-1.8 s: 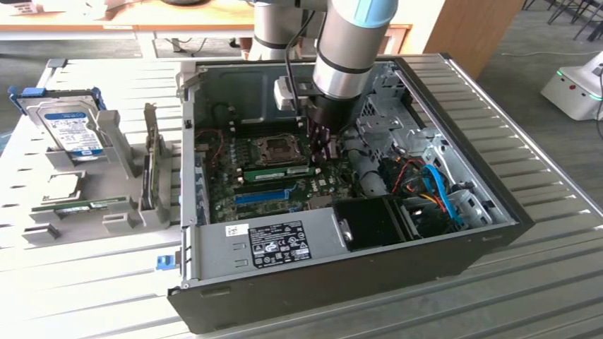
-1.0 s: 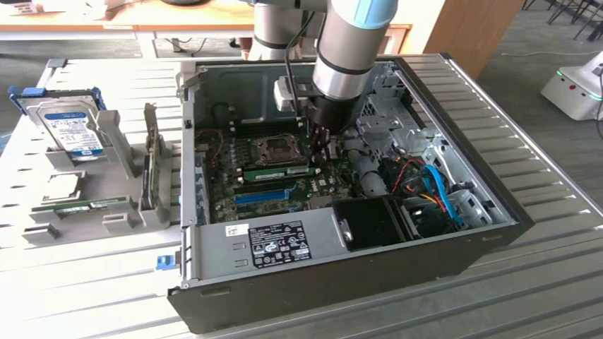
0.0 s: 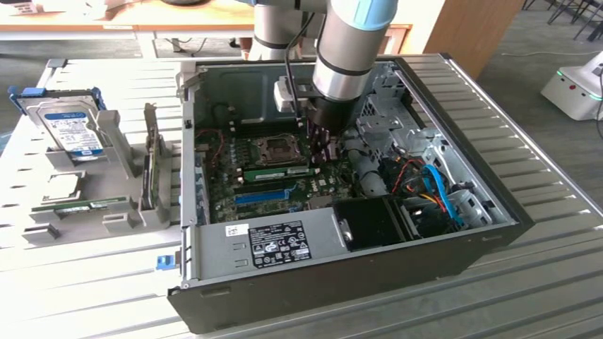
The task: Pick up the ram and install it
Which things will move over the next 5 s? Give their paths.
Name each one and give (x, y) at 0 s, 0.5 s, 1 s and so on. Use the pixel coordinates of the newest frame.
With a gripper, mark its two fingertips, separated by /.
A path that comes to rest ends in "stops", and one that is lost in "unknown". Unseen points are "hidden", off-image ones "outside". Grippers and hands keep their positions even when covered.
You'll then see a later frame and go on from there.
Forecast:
robot gripper: (324, 161)/(321, 156) (324, 161)/(321, 156) (324, 161)/(321, 156) (324, 160)/(322, 156) (325, 160)/(322, 155) (325, 159)/(322, 155) (326, 156)/(323, 151) (327, 152)/(324, 147) (328, 148)/(325, 143) stops

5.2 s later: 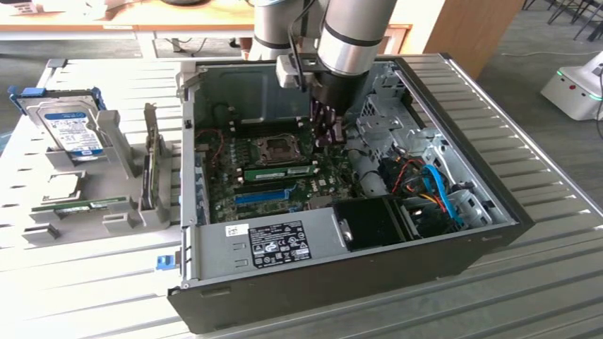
robot gripper: (330, 144)/(327, 139) (324, 145)/(322, 140) (317, 146)/(315, 141) (308, 146)/(306, 142) (299, 147)/(297, 143) (291, 149)/(289, 144) (285, 149)/(283, 145) (280, 150)/(278, 145) (274, 151)/(273, 146) stops

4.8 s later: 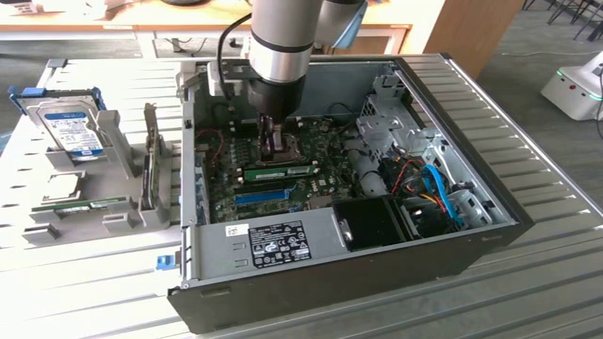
robot gripper: (273, 153)/(272, 149) (273, 156)/(272, 152) (273, 159)/(272, 154) (273, 161)/(272, 157) (273, 163)/(272, 159) stops

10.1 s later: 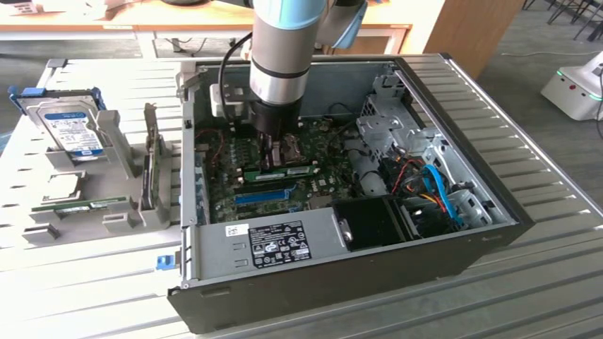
robot gripper: (273, 168)/(272, 163) (273, 168)/(272, 163) (273, 168)/(272, 164) (273, 169)/(272, 164) (273, 169)/(272, 164) (273, 169)/(272, 164) (273, 169)/(272, 164) (273, 167)/(272, 162) (273, 165)/(272, 161) (273, 162)/(272, 157) (274, 155)/(273, 151)

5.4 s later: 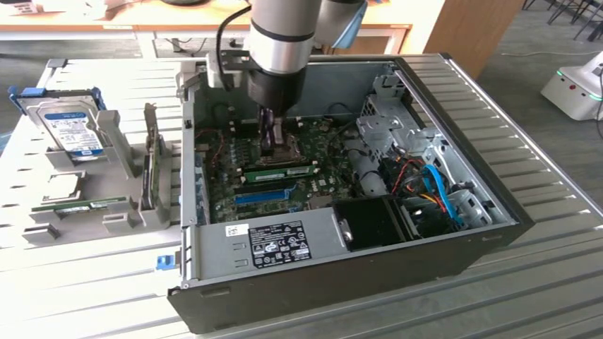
robot gripper: (274, 149)/(273, 144) (275, 140)/(274, 135) (276, 131)/(275, 127) (277, 123)/(276, 118) (278, 116)/(277, 111) (279, 116)/(278, 111) (281, 116)/(280, 111) (286, 115)/(285, 111) (291, 115)/(290, 110) (296, 114)/(295, 110) (301, 114)/(300, 109)

